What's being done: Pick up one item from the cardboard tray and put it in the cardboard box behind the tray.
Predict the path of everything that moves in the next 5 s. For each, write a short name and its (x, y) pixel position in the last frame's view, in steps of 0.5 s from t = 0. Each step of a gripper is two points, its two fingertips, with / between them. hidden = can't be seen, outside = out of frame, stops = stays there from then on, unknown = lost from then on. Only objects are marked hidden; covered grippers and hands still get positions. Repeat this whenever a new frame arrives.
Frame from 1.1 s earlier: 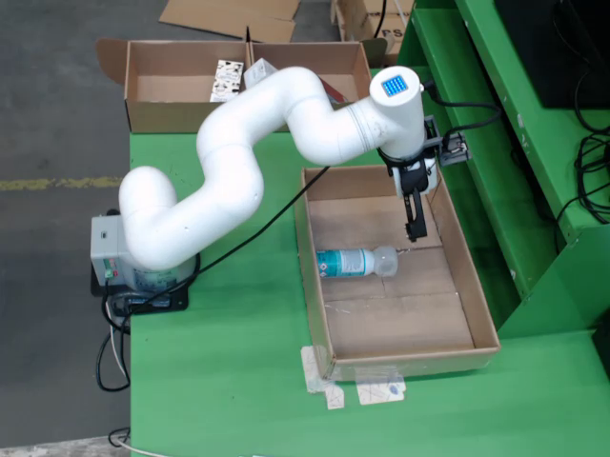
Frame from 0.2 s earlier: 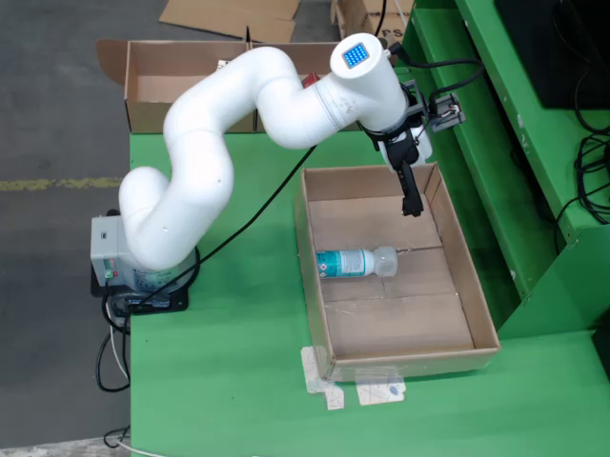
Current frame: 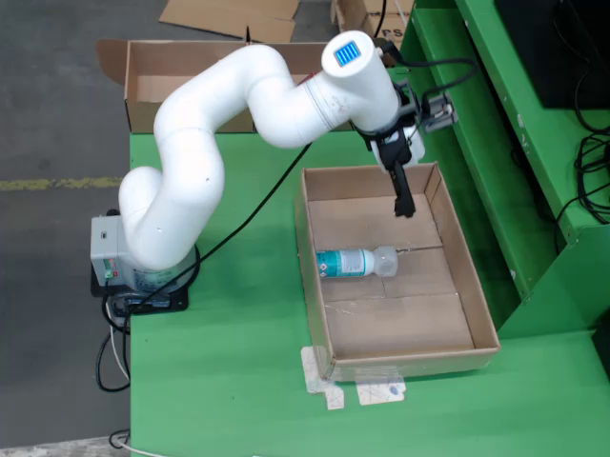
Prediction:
black two-finger gripper: (403, 217)/(391, 175) (385, 241)/(377, 196) (374, 252)/(369, 207) (376, 255)/(371, 209) (377, 257)/(373, 211) (379, 260)/(375, 214) (379, 265)/(374, 219) (377, 269)/(372, 223) (376, 273)/(371, 228) (376, 277)/(371, 232) (374, 281)/(370, 236)

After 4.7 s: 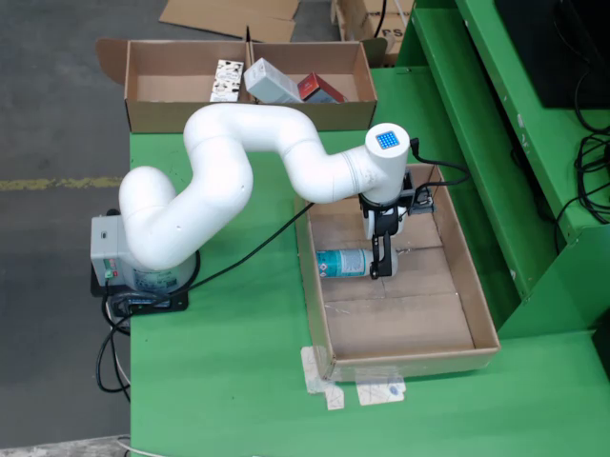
teal and white spray can: (355, 263) (355, 263) (355, 263) (355, 263) (355, 263) (355, 263) (354, 257) (354, 248) stops
black two-finger gripper: (376, 278)/(371, 233) (373, 283)/(369, 238) (370, 288)/(367, 243) (369, 291)/(366, 246) (369, 292)/(366, 247) (369, 290)/(366, 248) (369, 281)/(366, 246) (369, 269)/(366, 242) stops

